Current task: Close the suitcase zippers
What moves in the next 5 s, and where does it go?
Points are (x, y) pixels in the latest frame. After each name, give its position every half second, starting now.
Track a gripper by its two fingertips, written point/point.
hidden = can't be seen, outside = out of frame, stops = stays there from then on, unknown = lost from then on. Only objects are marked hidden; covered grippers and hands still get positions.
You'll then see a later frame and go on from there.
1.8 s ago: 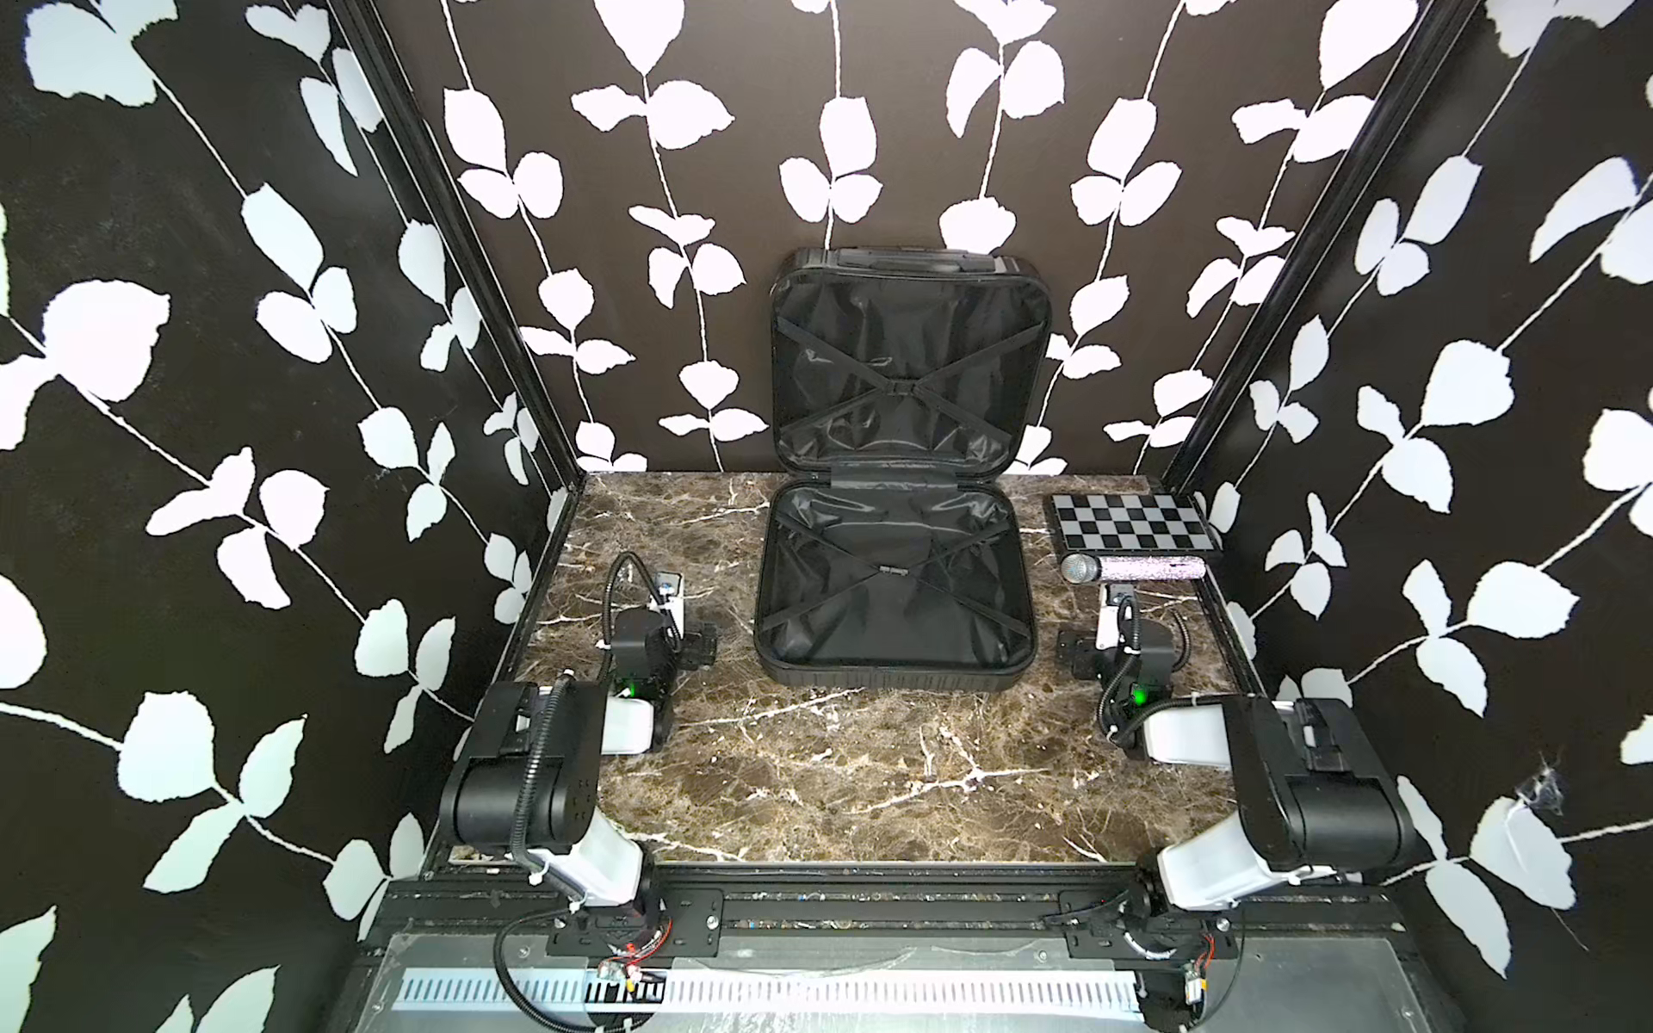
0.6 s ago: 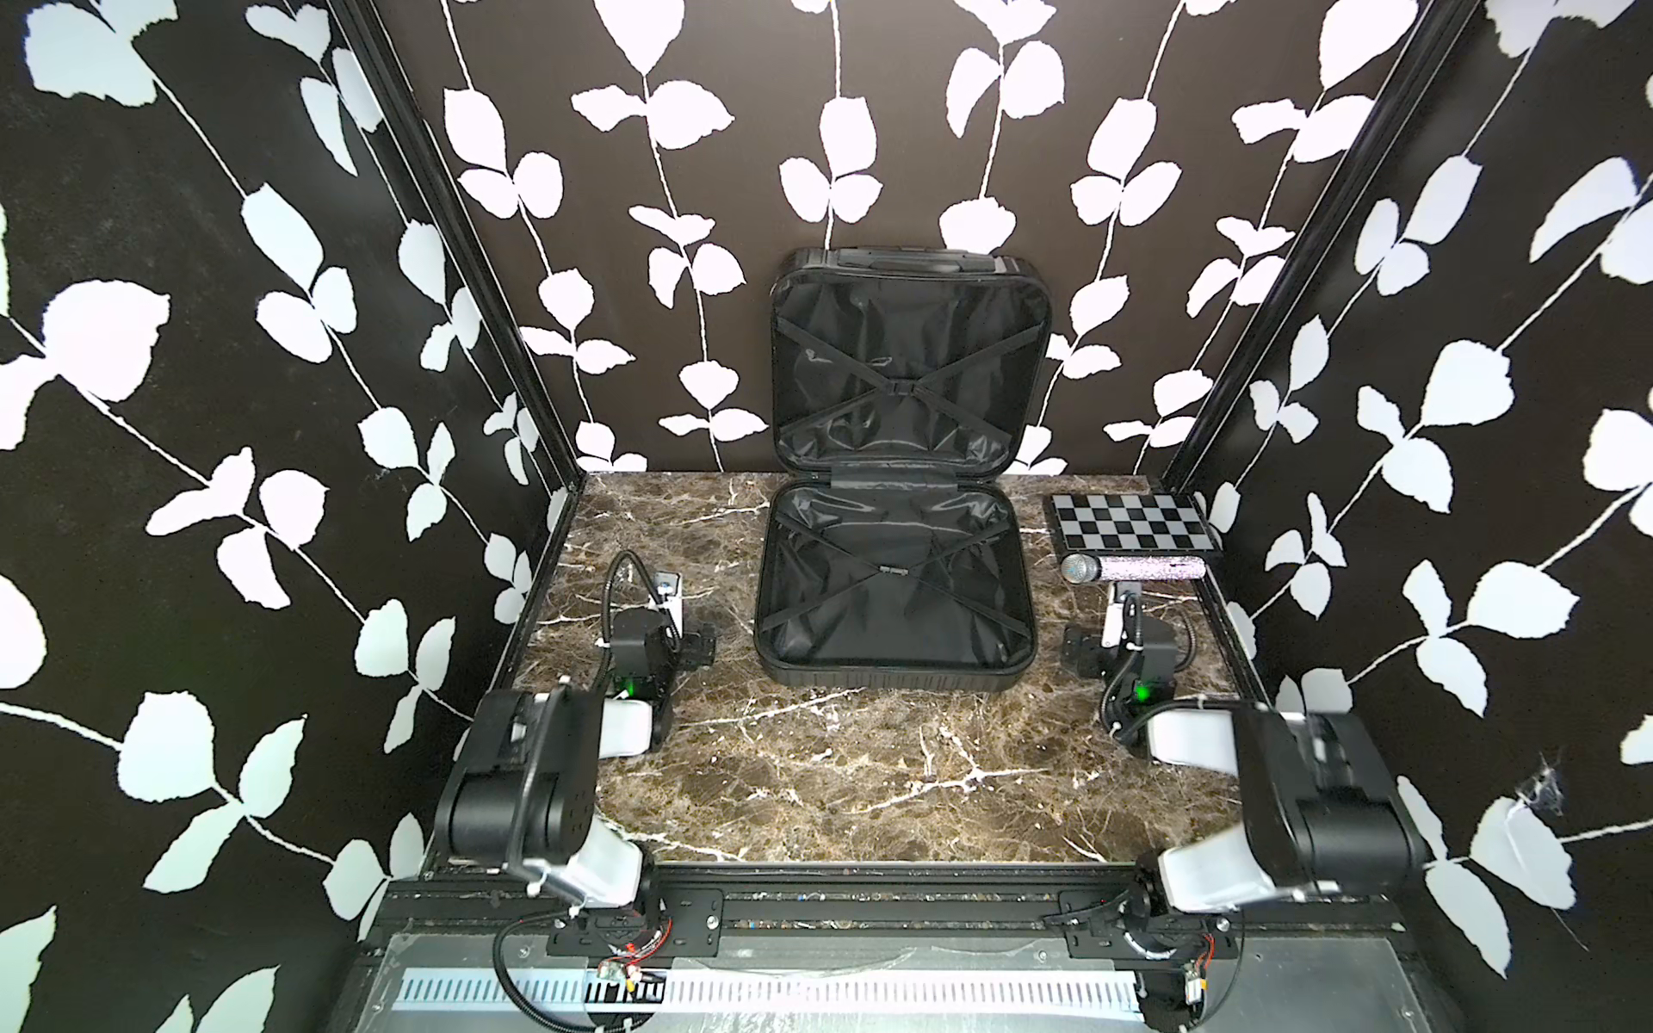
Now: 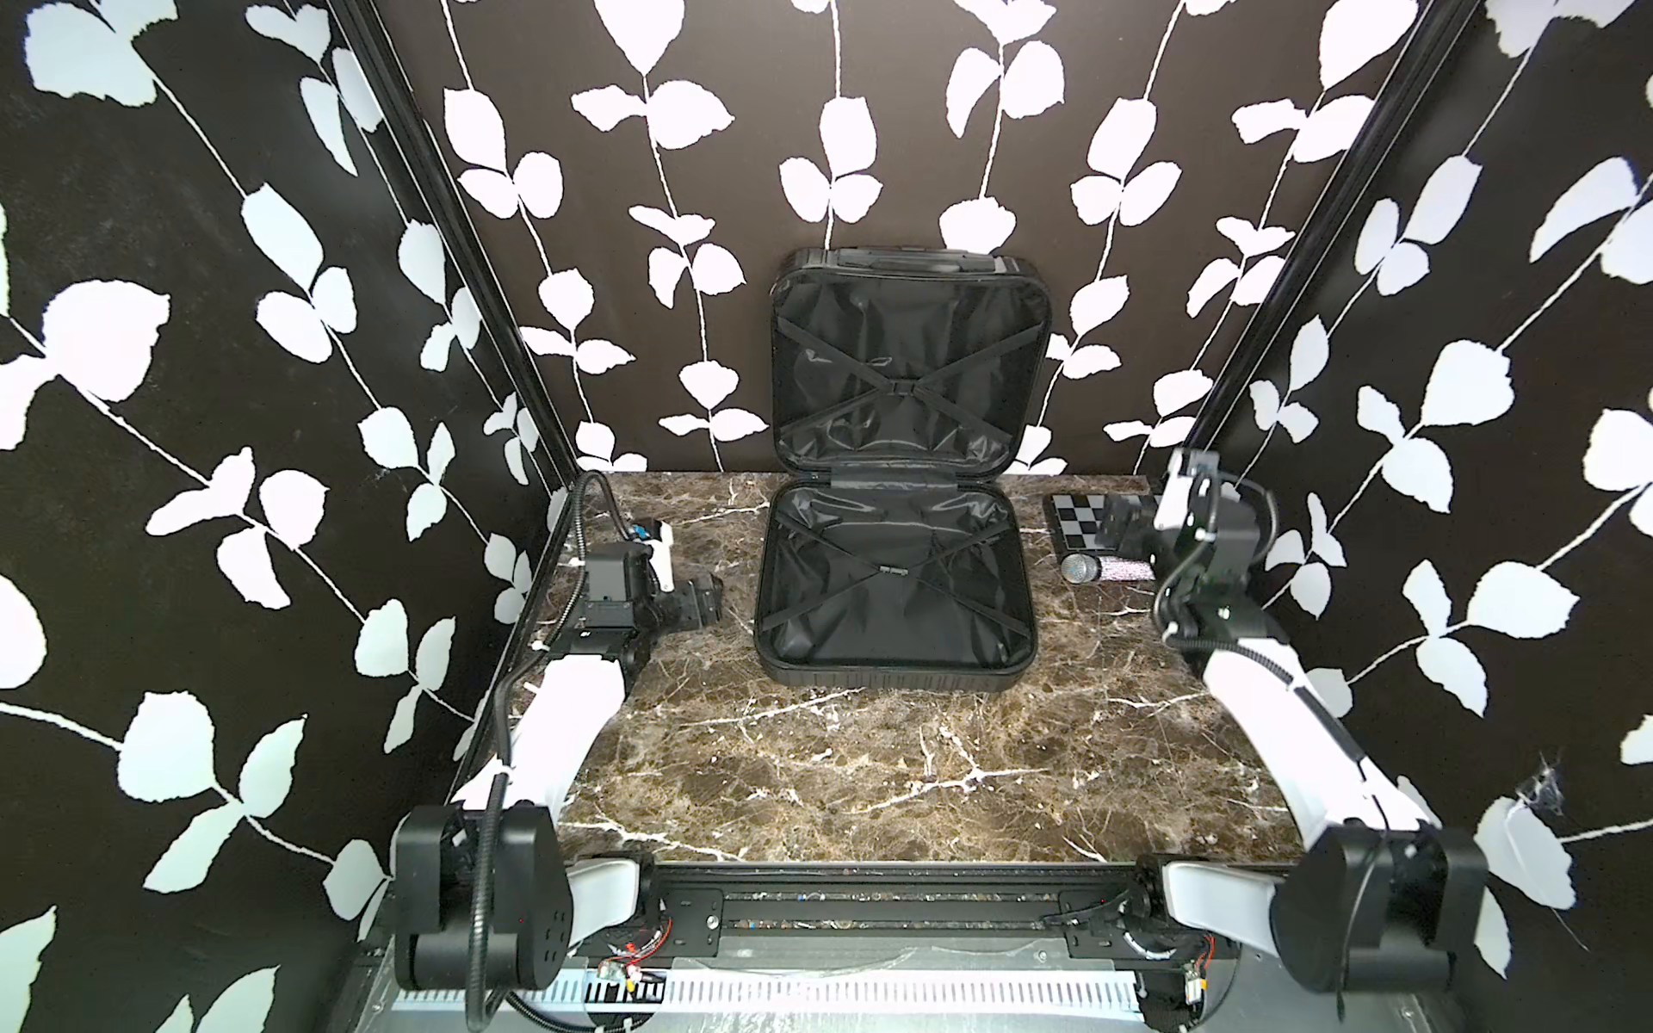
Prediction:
black hard-shell suitcase: (901, 475) (901, 475) (902, 475) (904, 475) (904, 475) (905, 474) (907, 473) (910, 476) (913, 506) (906, 544) (891, 560)
left gripper: (723, 615)/(721, 584) (744, 619)/(741, 585) (761, 620)/(758, 586) (765, 613)/(762, 588) (765, 607)/(762, 591) (766, 605)/(763, 591) (767, 604)/(765, 591) (766, 598)/(765, 585) (762, 591)/(759, 572) (747, 602)/(739, 572) (730, 624)/(723, 589)
right gripper: (1098, 535)/(1100, 509) (1072, 441)/(1076, 415) (1051, 371)/(1056, 345) (1043, 365)/(1048, 340) (1041, 362)/(1046, 339) (1039, 363)/(1043, 343) (1039, 365)/(1041, 347) (1049, 394)/(1052, 374) (1053, 476)/(1055, 452) (1056, 587)/(1058, 556) (1065, 663)/(1065, 629)

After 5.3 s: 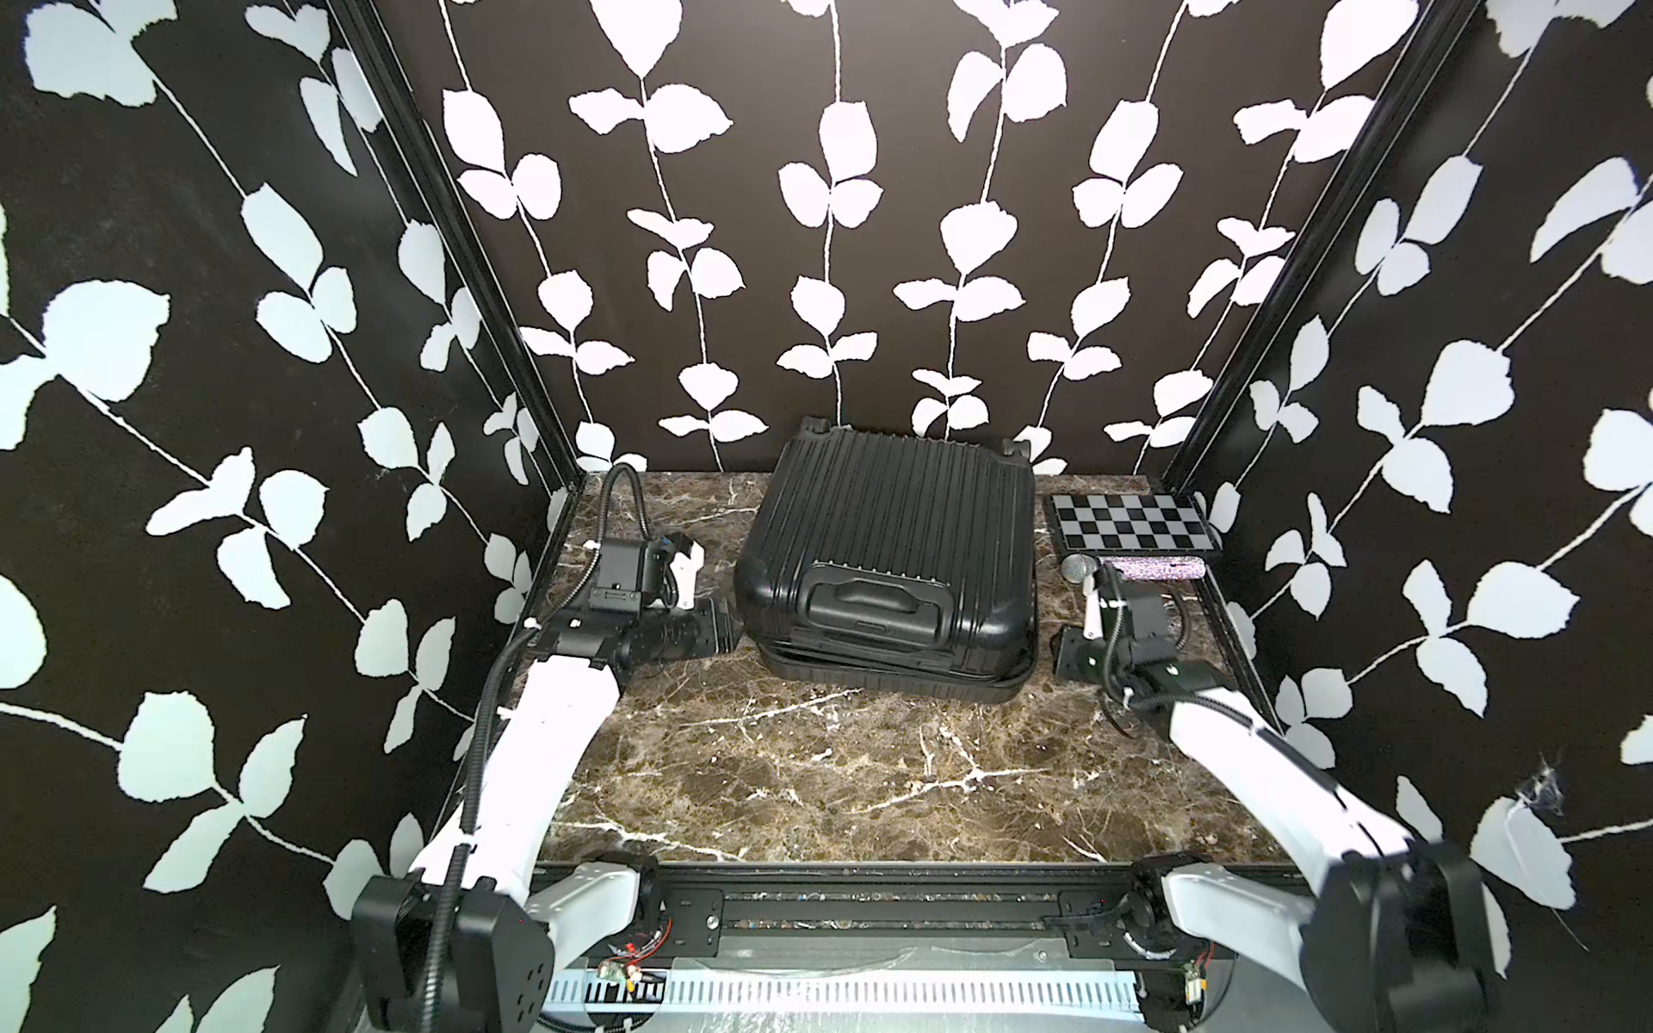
black hard-shell suitcase: (891, 560) (870, 558) (839, 553) (837, 553) (838, 554) (827, 563) (811, 568) stops
left gripper: (744, 638)/(739, 607) (740, 638)/(732, 609) (727, 600)/(714, 571) (747, 573)/(734, 553) (768, 570)/(758, 554) (736, 547)/(730, 532) (714, 526)/(712, 510) (708, 514)/(708, 498) stops
right gripper: (1051, 661)/(1051, 635) (1004, 663)/(1006, 644) (935, 676)/(938, 658) (953, 664)/(954, 644) (993, 658)/(993, 637) (1008, 670)/(1010, 653) (998, 678)/(999, 662) (975, 675)/(976, 659) (944, 666)/(947, 648) (928, 664)/(931, 646) (922, 664)/(925, 648)

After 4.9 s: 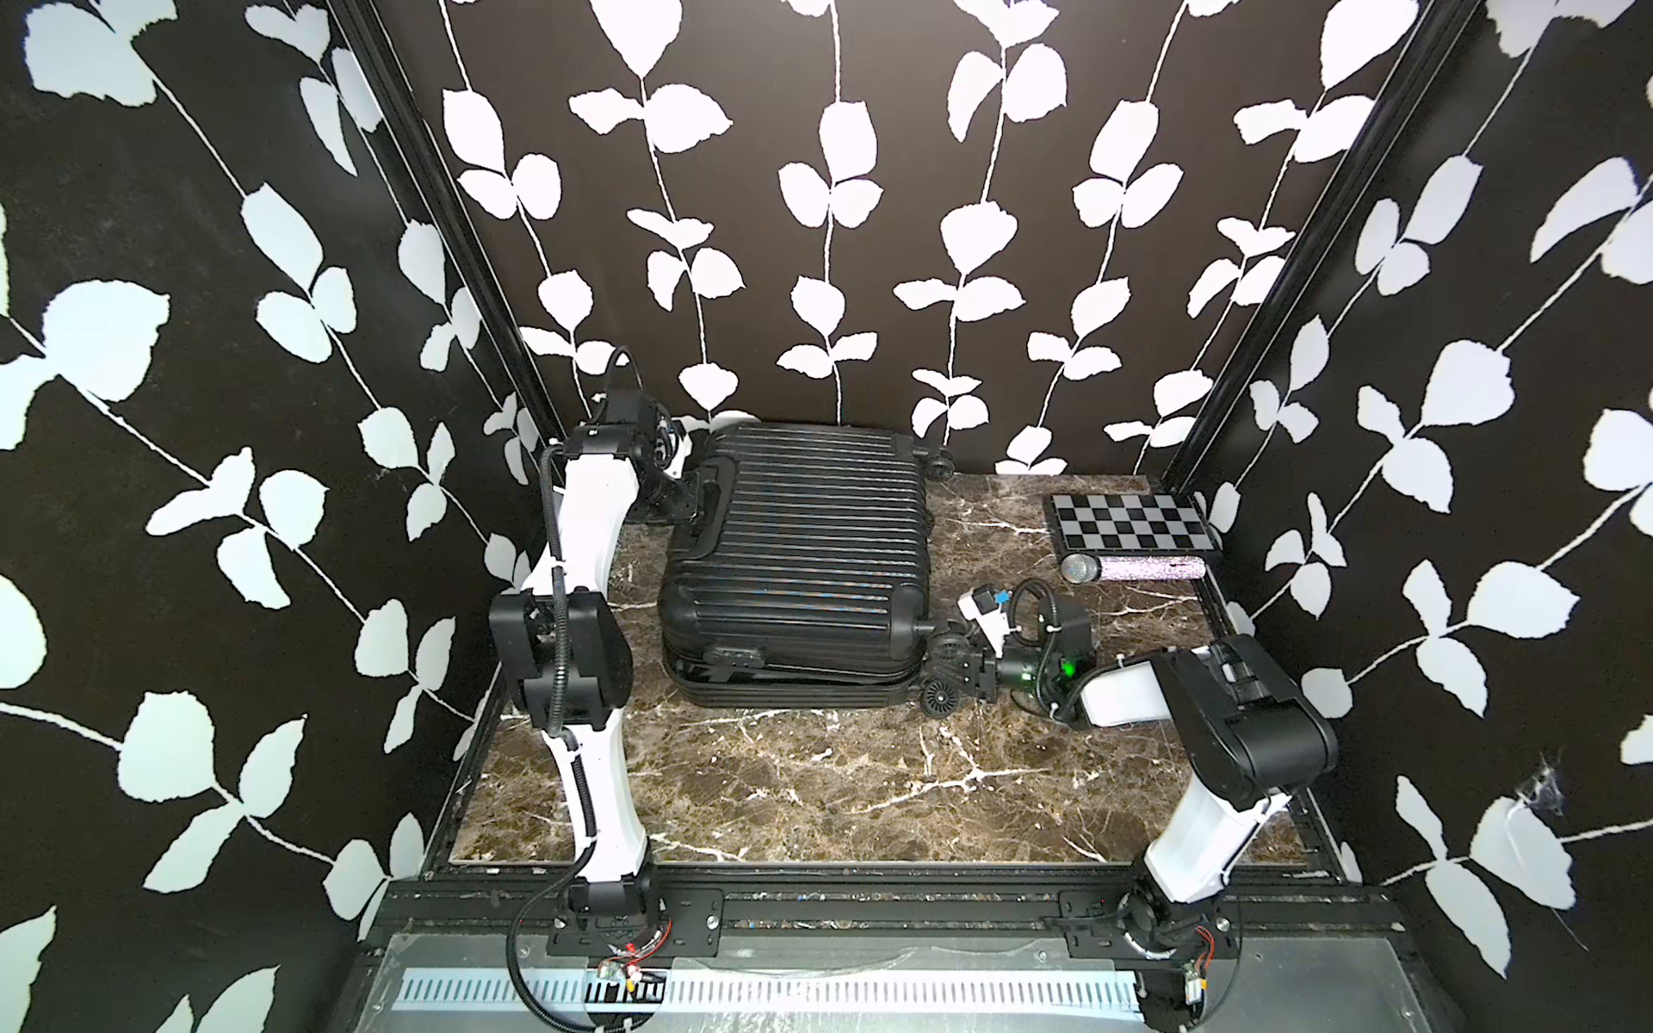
right gripper: (922, 664)/(925, 648) (921, 668)/(923, 653) (917, 679)/(920, 664) (920, 671)/(922, 656) (917, 674)/(920, 659) (909, 682)/(911, 669) (908, 681)/(911, 670) (909, 682)/(912, 671) stops

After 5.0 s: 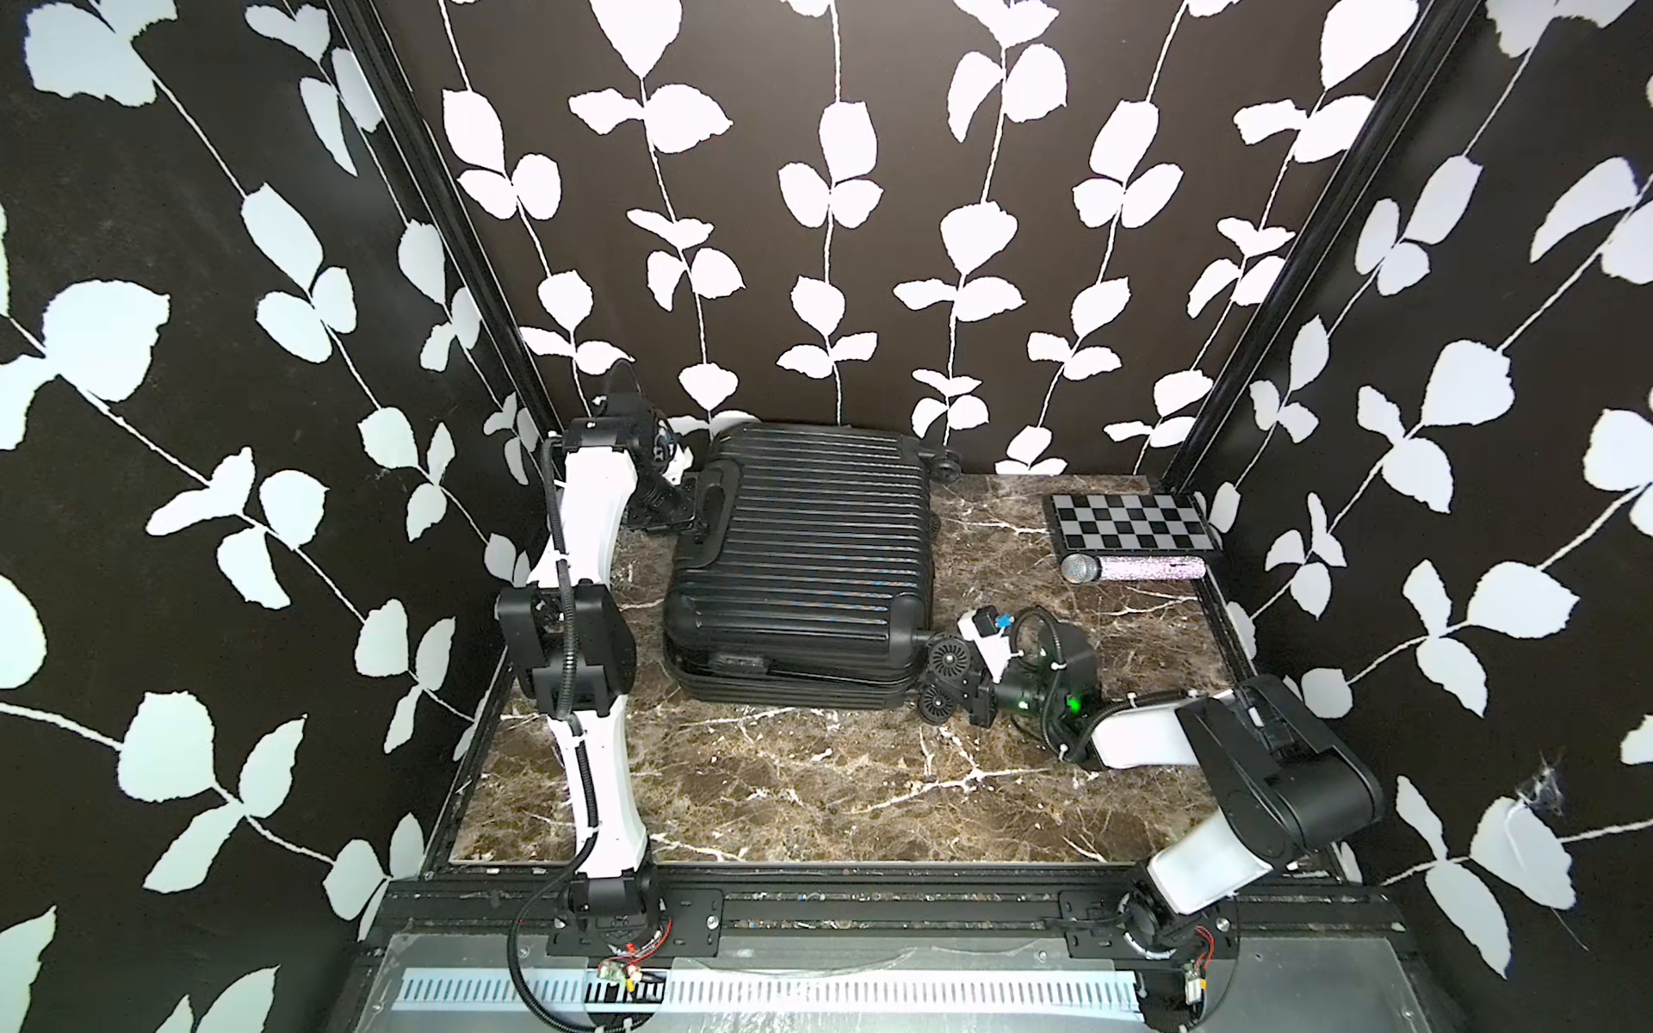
left gripper: (705, 516)/(705, 501) (713, 506)/(713, 491) (713, 512)/(713, 496) (708, 537)/(705, 522) (703, 546)/(701, 531) (712, 574)/(707, 558) (723, 586)/(718, 571) (728, 583)/(723, 567) (738, 579)/(733, 563) stops
right gripper: (914, 690)/(917, 682) (920, 684)/(922, 677) (925, 686)/(928, 679) (927, 692)/(930, 684) (923, 690)/(925, 682) (944, 673)/(947, 665) (961, 659)/(963, 651) (946, 668)/(948, 661) (919, 671)/(921, 663) (876, 692)/(878, 684) (829, 705)/(832, 697)

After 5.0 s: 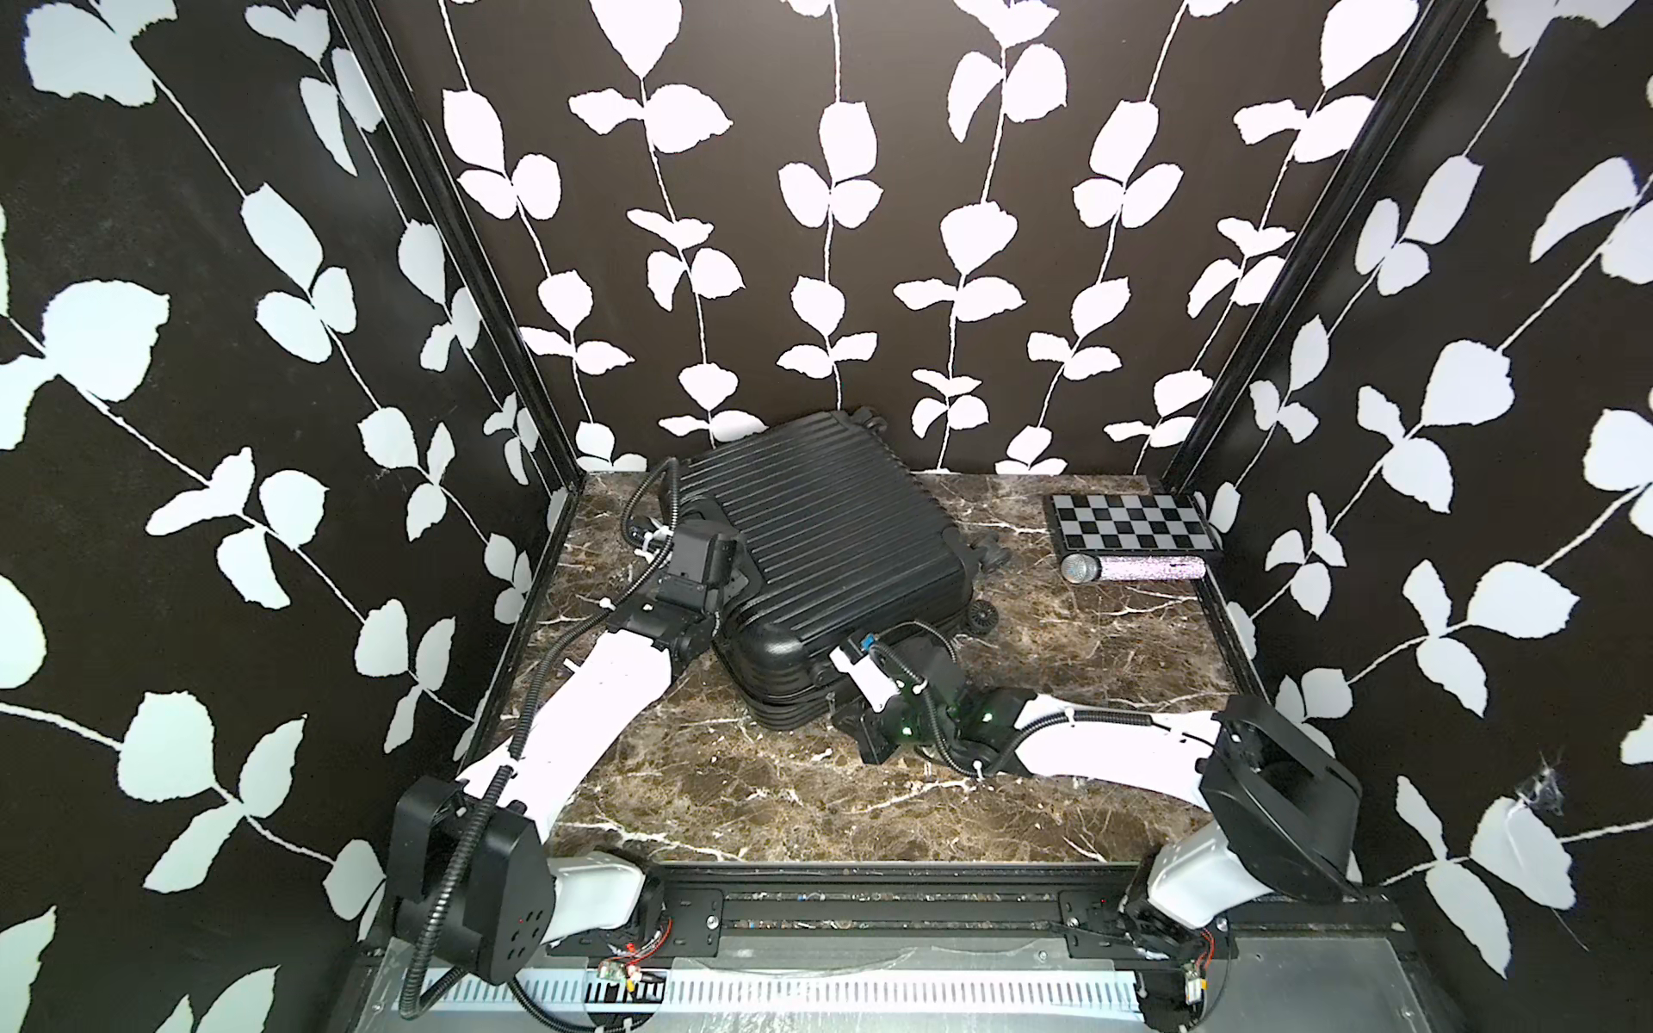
black hard-shell suitcase: (826, 566) (826, 566) (829, 566) (840, 555) (845, 550) (845, 550) (816, 550) (805, 553) (795, 557) (785, 560) (782, 564)
left gripper: (749, 581)/(741, 566) (754, 581)/(746, 566) (767, 586)/(757, 571) (789, 594)/(794, 580) (767, 612)/(777, 604) (754, 599)/(765, 599) (777, 625)/(788, 625) (776, 631)/(786, 631) (774, 637)/(784, 637) stops
right gripper: (829, 705)/(832, 697) (798, 710)/(801, 702) (819, 708)/(821, 700) (874, 691)/(877, 683) (896, 684)/(899, 677) (896, 684)/(899, 677) (935, 664)/(940, 656) (936, 660)/(944, 646) (937, 655)/(949, 636) (938, 651)/(953, 625) (919, 660)/(927, 648)

